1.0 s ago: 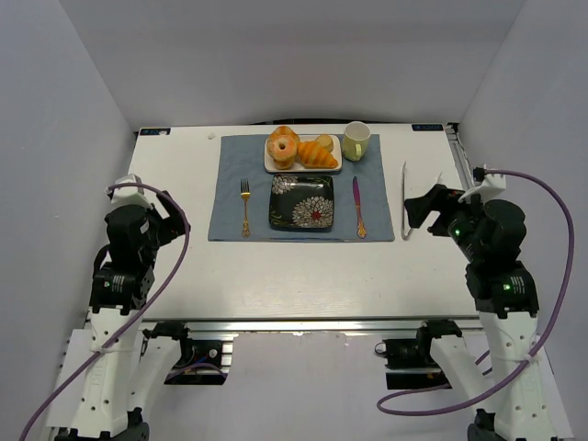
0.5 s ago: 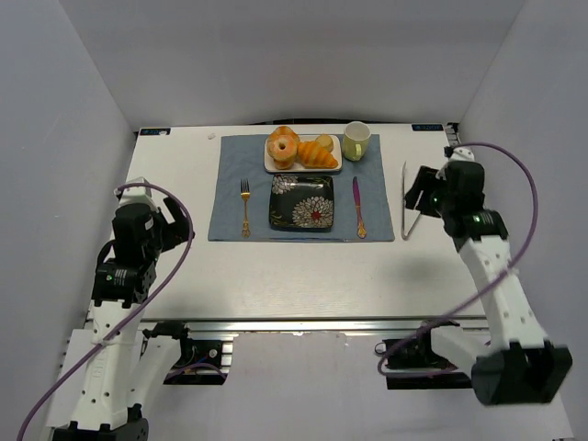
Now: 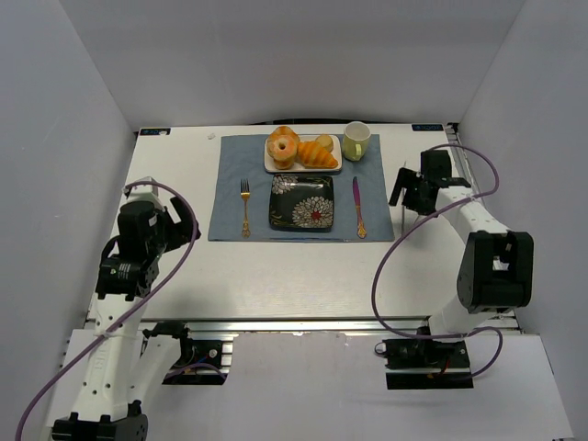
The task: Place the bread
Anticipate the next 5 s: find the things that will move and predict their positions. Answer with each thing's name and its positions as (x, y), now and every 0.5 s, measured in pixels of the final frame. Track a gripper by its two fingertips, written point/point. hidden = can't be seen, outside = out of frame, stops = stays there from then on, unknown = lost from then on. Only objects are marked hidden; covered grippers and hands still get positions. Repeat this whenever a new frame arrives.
metal tongs: (416, 197) (416, 197) (416, 196) (414, 195) (413, 190) (421, 174) (381, 184) (351, 169) (326, 159) (307, 157) (302, 157)
robot's left gripper: (164, 231)/(195, 221) (171, 233)/(201, 223) (171, 232)/(200, 221) (171, 232)/(200, 221) (170, 232)/(199, 222) (170, 232)/(200, 221) (174, 225)/(201, 212) (175, 220)/(202, 208) (179, 223)/(205, 211) stops
robot's right gripper: (393, 204)/(419, 212) (400, 210)/(425, 218) (403, 206)/(421, 213) (400, 205)/(423, 212) (404, 206)/(418, 210) (415, 190)/(429, 194) (388, 192)/(403, 193) (352, 179)/(364, 174) (324, 170)/(334, 168) (305, 165)/(317, 166) (299, 164)/(312, 165)

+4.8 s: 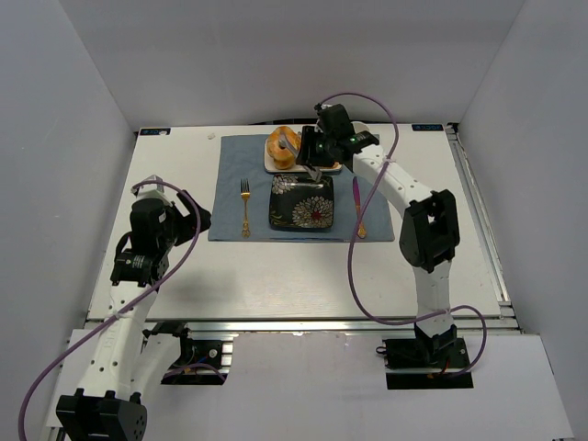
metal tongs: (300, 156) (304, 160) (304, 157) (329, 174) (338, 197) (336, 210) (336, 208) (339, 197) (420, 165) (434, 167) (421, 180)
sugared bagel: (282, 148) (283, 147) (281, 144) (302, 155) (313, 181) (313, 199) stops
robot's left gripper: (182, 225)/(208, 213) (182, 226)/(208, 213) (182, 227)/(208, 215) (181, 229)/(207, 216) (179, 228)/(205, 214) (180, 230)/(205, 216) (180, 232)/(205, 218) (180, 232)/(205, 218) (180, 234)/(206, 220) (181, 233)/(207, 219) (187, 238)/(212, 225)
robot's right gripper: (298, 162)/(310, 163) (304, 169)/(311, 169) (303, 164)/(308, 165) (325, 164)/(331, 164) (344, 220)/(349, 219) (337, 219)/(342, 218) (332, 218)/(345, 216) (336, 206)/(352, 203) (412, 170)/(432, 172) (428, 174)/(442, 178) (414, 189)/(429, 192)

